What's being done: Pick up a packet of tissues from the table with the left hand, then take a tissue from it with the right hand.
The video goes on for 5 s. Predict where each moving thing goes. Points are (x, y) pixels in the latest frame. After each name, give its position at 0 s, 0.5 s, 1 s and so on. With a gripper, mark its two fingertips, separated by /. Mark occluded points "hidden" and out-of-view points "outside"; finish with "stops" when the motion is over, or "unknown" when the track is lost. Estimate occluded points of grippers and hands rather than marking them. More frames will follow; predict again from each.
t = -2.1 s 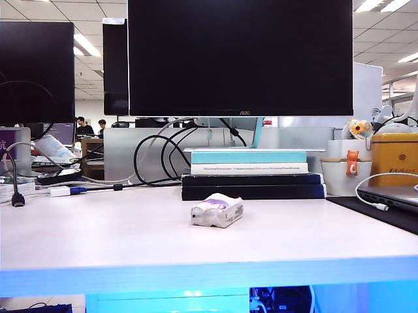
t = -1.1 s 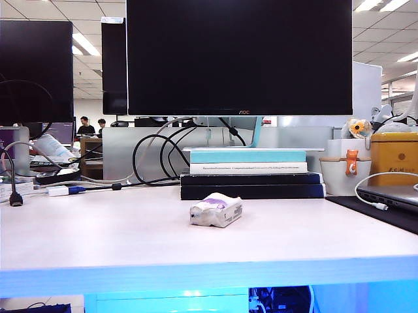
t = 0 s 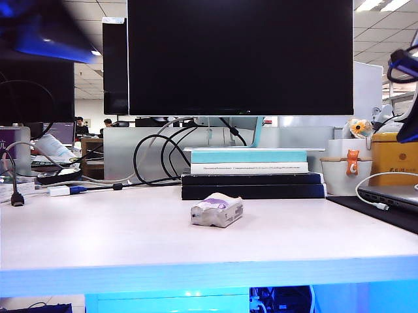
white and purple tissue packet: (217, 211) (217, 211) (217, 211) (217, 211) (217, 211) (218, 211) (223, 211) (243, 194) (259, 145) (293, 114) (308, 98)
folded white tissue: (219, 201) (219, 201) (219, 201) (219, 201) (219, 201) hidden hidden hidden (259, 134) (291, 99) (304, 81)
robot's left gripper: (95, 57)/(110, 51) (141, 112)/(192, 92) (184, 176)/(236, 167) (191, 198)/(244, 198) (203, 206)/(255, 206) (207, 214)/(259, 216) (222, 217)/(256, 222) (242, 197)/(263, 204) (248, 152)/(265, 156) (284, 125)/(294, 122) (297, 97)/(306, 90)
robot's right gripper: (397, 141)/(397, 141) (394, 134)/(395, 134) (395, 136)/(395, 136) (396, 147)/(396, 147) (396, 147)/(396, 147) (396, 147)/(397, 147) (399, 157)/(400, 157) (394, 150)/(394, 150) (344, 108)/(344, 109) (326, 51)/(328, 68) (324, 50)/(326, 69)

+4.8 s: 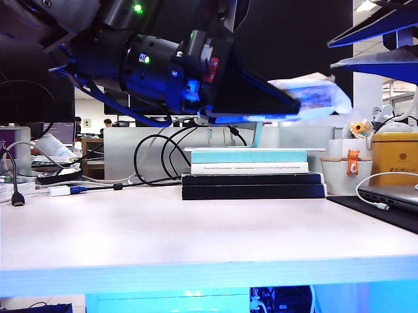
white and purple tissue packet: (306, 100) (311, 94) (318, 88) (316, 88) (276, 115) (209, 165) (180, 201) (170, 213) stops
folded white tissue: (303, 83) (307, 77) (314, 71) (319, 72) (318, 101) (324, 154) (316, 200) (313, 217) stops
robot's left gripper: (292, 114)/(301, 109) (298, 96)/(306, 89) (306, 100)/(316, 93) (311, 101)/(323, 94) (263, 131)/(270, 127) (205, 169)/(213, 169) (181, 178)/(203, 181) (159, 160)/(196, 163) (27, 66)/(69, 64) outside outside
robot's right gripper: (326, 44)/(327, 63) (323, 54)/(325, 73) (323, 49)/(325, 68) (315, 65)/(315, 66) (335, 79)/(335, 80) (328, 141)/(329, 142) (317, 175)/(323, 183) (304, 127)/(331, 164) (371, 25)/(387, 44) outside outside

